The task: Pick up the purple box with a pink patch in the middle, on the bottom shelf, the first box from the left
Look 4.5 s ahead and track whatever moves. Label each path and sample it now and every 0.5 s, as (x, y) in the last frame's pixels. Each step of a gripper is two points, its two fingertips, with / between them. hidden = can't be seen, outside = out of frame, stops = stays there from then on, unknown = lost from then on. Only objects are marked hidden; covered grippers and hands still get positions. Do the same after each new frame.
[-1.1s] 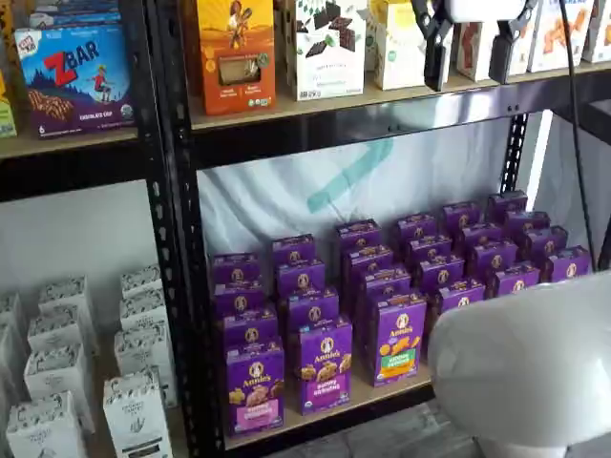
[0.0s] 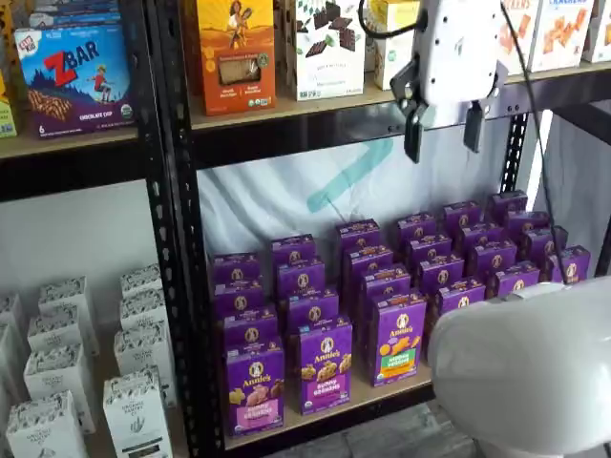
black two-finger gripper: (413, 162)/(474, 152) (395, 207)/(451, 197) (377, 251)/(429, 242) (362, 288)/(412, 278) (349, 320)/(398, 308) (334, 345)/(382, 335) (314, 358)/(361, 347) (295, 365)/(341, 356) (283, 367)/(326, 358) (276, 365)/(320, 356)

